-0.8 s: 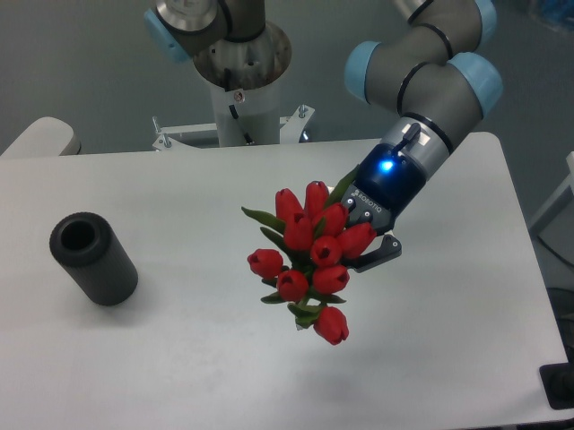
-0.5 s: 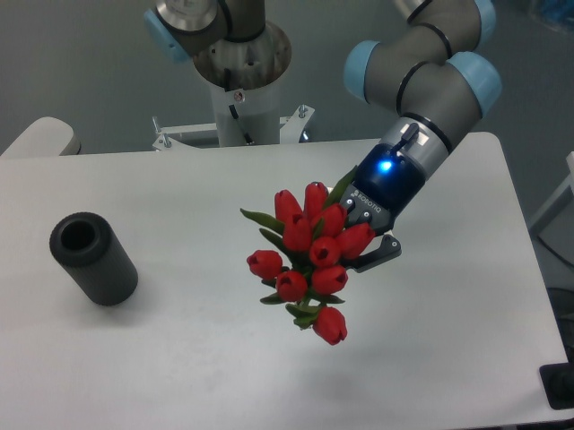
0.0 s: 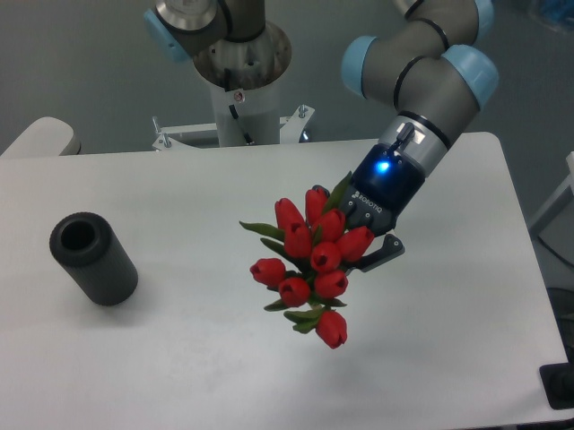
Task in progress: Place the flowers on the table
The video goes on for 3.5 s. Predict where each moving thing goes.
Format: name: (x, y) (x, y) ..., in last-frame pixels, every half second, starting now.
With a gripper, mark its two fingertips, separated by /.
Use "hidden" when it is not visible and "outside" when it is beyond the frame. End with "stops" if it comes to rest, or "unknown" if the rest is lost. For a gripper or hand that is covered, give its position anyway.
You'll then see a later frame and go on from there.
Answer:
red tulip bouquet: (312, 262) (323, 271) (325, 268) (317, 265) (297, 259) (283, 256) (279, 255) (275, 254)
gripper: (321, 287)/(301, 270) (347, 283)/(327, 270) (356, 272)/(340, 259) (345, 267)/(334, 253) (311, 259)/(302, 244) (304, 263)/(294, 243) (329, 284)/(306, 246) (384, 310)/(353, 268)

